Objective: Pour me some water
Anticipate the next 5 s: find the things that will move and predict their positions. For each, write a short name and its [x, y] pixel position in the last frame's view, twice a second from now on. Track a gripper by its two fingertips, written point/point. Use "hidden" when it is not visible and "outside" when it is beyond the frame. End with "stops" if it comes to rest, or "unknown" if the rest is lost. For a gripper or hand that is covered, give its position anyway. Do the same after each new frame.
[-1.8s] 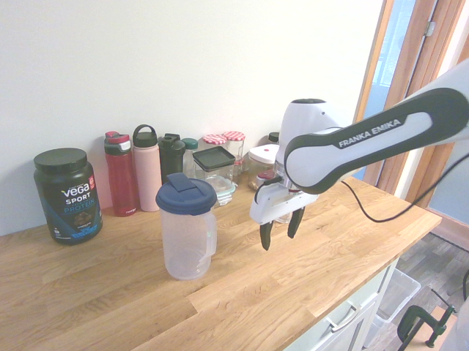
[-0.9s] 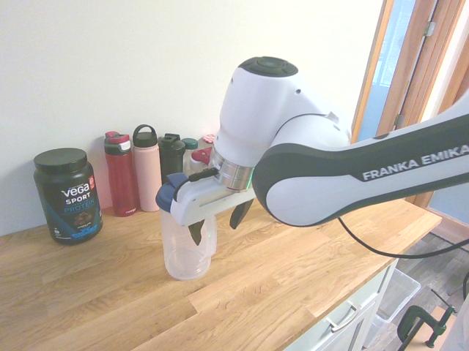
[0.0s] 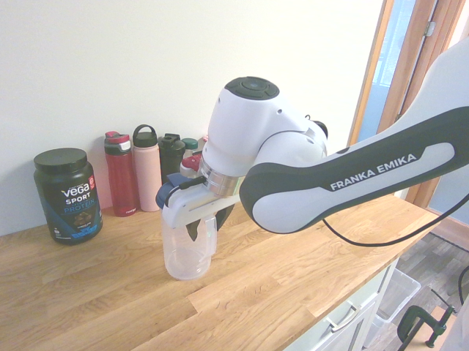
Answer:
clear pitcher with blue lid: [187, 226] [185, 224] [189, 223] [244, 223] [319, 207] [348, 196] [354, 180] [347, 176] [349, 180] stops
robot gripper: [193, 241]/[217, 231] [199, 236]/[214, 228] [206, 235]/[218, 228] [264, 233]/[272, 227] [342, 207]/[347, 203] [371, 194]/[373, 190] [377, 173]/[379, 170] [367, 165]/[369, 161] [364, 165]/[367, 162] [363, 162]/[367, 159] [358, 162]/[362, 158]

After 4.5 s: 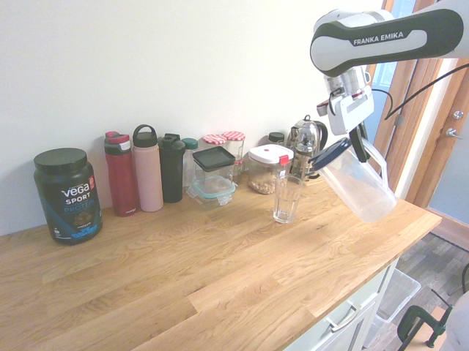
clear pitcher with blue lid: [354, 180] [351, 180] [348, 172] [366, 188] [360, 192] [340, 189] [280, 211] [213, 232] [178, 234] [173, 231] [173, 231]
robot gripper: [363, 162]/[367, 159] [358, 162]/[362, 158] [358, 155]/[363, 152] [383, 178]/[388, 174] [380, 189]/[384, 185] [360, 192]/[365, 188] [297, 224]/[304, 219] [227, 249]/[236, 242] [191, 248]/[203, 239] [187, 250]/[203, 240] [195, 267]/[214, 257]

